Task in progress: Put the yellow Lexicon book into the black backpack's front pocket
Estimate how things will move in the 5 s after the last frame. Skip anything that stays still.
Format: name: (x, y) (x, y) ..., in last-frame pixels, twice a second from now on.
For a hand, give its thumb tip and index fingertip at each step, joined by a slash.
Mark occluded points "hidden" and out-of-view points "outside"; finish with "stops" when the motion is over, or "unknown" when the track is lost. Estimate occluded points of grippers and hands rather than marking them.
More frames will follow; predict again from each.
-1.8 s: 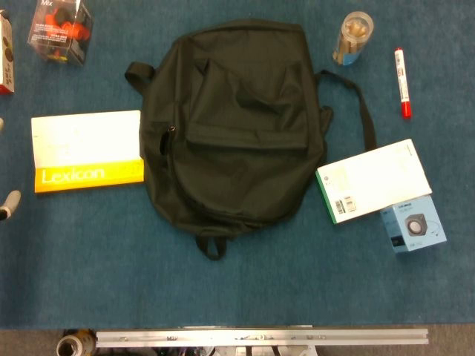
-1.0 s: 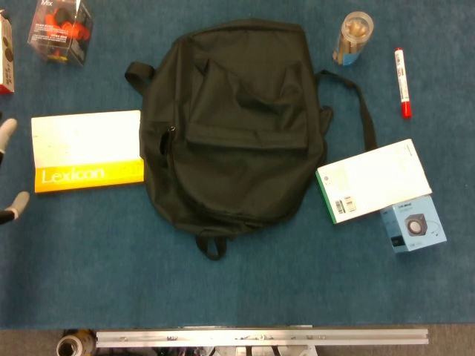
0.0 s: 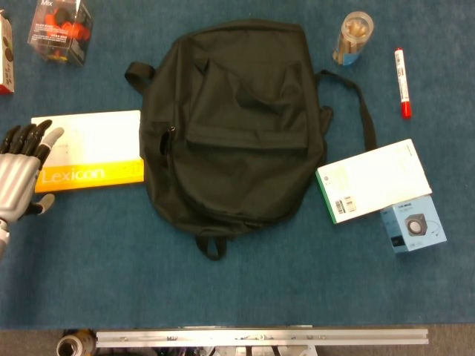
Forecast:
yellow and white Lexicon book: (88, 151) (88, 151) (88, 151) (88, 151) (89, 151) (90, 151) (91, 150) (91, 146) (90, 139) (86, 131) (79, 129)
left robot hand: (51, 197)/(61, 131) (55, 202)/(62, 138) (59, 200)/(68, 144) (62, 195)/(71, 148) (64, 194)/(71, 148) (66, 192)/(70, 148) (67, 191)/(70, 146) (68, 182)/(70, 144) (67, 168)/(68, 141) (65, 156)/(64, 140) (57, 156)/(56, 148)

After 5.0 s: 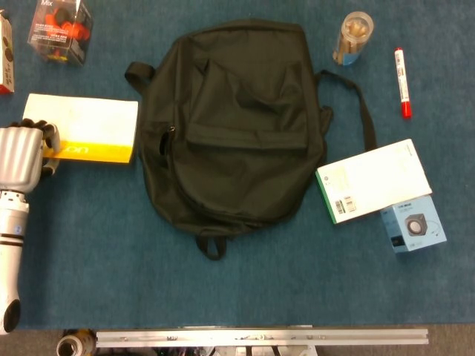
yellow and white Lexicon book: (79, 129) (71, 122) (68, 122) (69, 133) (70, 145) (65, 148) (62, 147) (58, 146) (54, 146) (56, 148) (78, 160)
left robot hand: (57, 156)/(56, 148) (54, 155)/(53, 150) (45, 158)/(44, 152) (42, 174)/(42, 167) (40, 187)/(42, 179) (37, 190)/(37, 184) (35, 190)/(35, 184) (33, 190)/(31, 184) (28, 190)/(27, 184) (28, 192)/(27, 186) (42, 201)/(41, 194)
right robot hand: outside outside (450, 185)/(448, 106) (359, 217)/(332, 143) (300, 228)/(266, 158) (267, 227)/(232, 160) (253, 226)/(218, 161) (246, 223)/(212, 159) (250, 180)/(230, 149) (254, 140)/(243, 128) (249, 114)/(240, 101)

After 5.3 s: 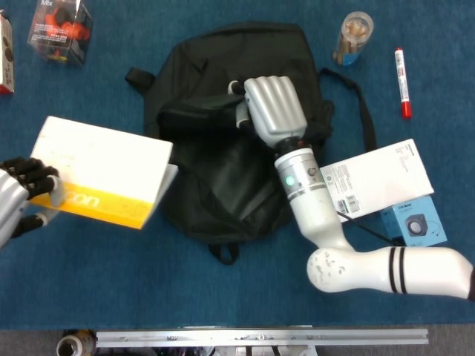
yellow and white Lexicon book: (99, 172) (149, 190) (188, 202) (205, 197) (209, 174) (206, 163) (206, 159) (211, 156) (218, 153) (226, 151) (228, 151)
black backpack: (235, 132) (230, 131) (227, 131) (226, 131) (224, 131) (223, 131) stops
left robot hand: (56, 209)/(56, 202) (102, 217)/(105, 212) (139, 224)/(144, 218) (160, 220)/(164, 214) (170, 200)/(173, 193) (171, 191)/(174, 185) (174, 190)/(178, 183) (181, 187)/(186, 179) (191, 183)/(197, 174) (200, 183)/(207, 175) (202, 179)/(210, 168)
right robot hand: (240, 105)/(232, 92) (222, 103)/(213, 89) (216, 99)/(207, 85) (209, 98)/(201, 84) (204, 100)/(195, 86) (201, 97)/(192, 83) (200, 95)/(192, 80) stops

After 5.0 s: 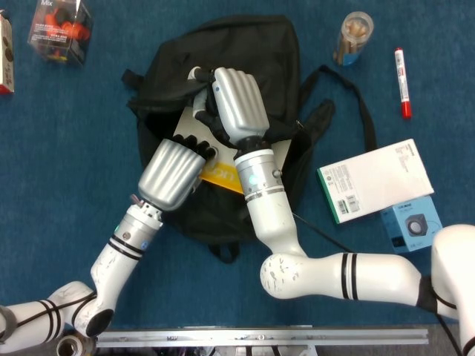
yellow and white Lexicon book: (228, 151) (225, 156) (223, 159) (223, 161) stops
left robot hand: (202, 179)/(210, 168) (184, 178)/(203, 136) (167, 177)/(191, 125) (168, 179)/(191, 129) (191, 182)/(211, 138) (188, 186)/(210, 140) (172, 183)/(194, 136) (176, 182)/(199, 135) (182, 182)/(205, 136) (193, 182)/(217, 135) (154, 182)/(178, 133)
right robot hand: (199, 93)/(191, 78) (201, 93)/(193, 78) (203, 95)/(195, 79) (204, 97)/(196, 82) (203, 99)/(195, 84) (208, 96)/(200, 81) (213, 96)/(204, 81) (213, 97)/(205, 83) (213, 97)/(205, 83) (212, 98)/(204, 84) (217, 99)/(208, 86)

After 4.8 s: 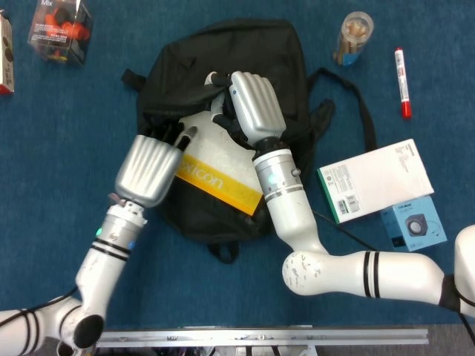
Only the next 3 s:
left robot hand: (169, 178)/(194, 129) (130, 185)/(151, 135) (94, 180)/(108, 126) (74, 173)/(83, 118) (58, 168)/(63, 111) (37, 169)/(37, 110) (11, 182)/(10, 119)
right robot hand: (216, 97)/(208, 83) (218, 113)/(206, 91) (220, 161)/(198, 103) (216, 185)/(191, 109) (242, 170)/(222, 90) (335, 135)/(321, 84) outside

